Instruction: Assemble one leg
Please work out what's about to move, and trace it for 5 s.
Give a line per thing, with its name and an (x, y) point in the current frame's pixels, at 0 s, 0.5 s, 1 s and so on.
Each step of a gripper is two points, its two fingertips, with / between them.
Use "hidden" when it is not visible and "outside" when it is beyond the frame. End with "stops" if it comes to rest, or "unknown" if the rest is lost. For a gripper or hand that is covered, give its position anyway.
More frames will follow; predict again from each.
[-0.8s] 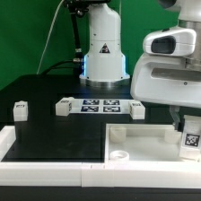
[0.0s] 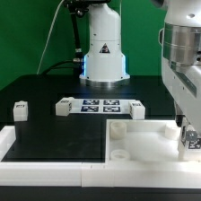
white square tabletop: (154, 145) (153, 148) (153, 148) (153, 148) (154, 148) (154, 148) (154, 148) (154, 148) (154, 148) (153, 148) (150, 148)
gripper: (182, 126)/(188, 136) (177, 123)/outside (175, 126)/outside (182, 130)/outside (184, 130)/outside (182, 127)/(199, 133) (173, 125)/outside (174, 129)/outside (176, 135)/outside (181, 134)/(199, 130) (182, 132)/(199, 133)

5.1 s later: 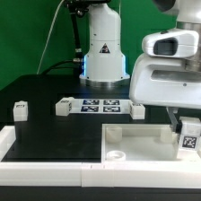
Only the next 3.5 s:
white table leg with tags: (189, 139) (189, 140) (191, 140) (190, 140) (190, 140) (190, 140) (187, 139) (183, 139)
white square tabletop: (149, 148) (152, 146) (154, 146) (153, 148) (153, 148) (153, 147) (150, 146) (148, 144)
gripper: (180, 132)/(199, 133) (183, 129)/(198, 135) (187, 127)/(192, 135) (180, 125)/outside (171, 130)/outside (171, 132)/outside (181, 132)/(199, 134) (164, 127)/(179, 134)

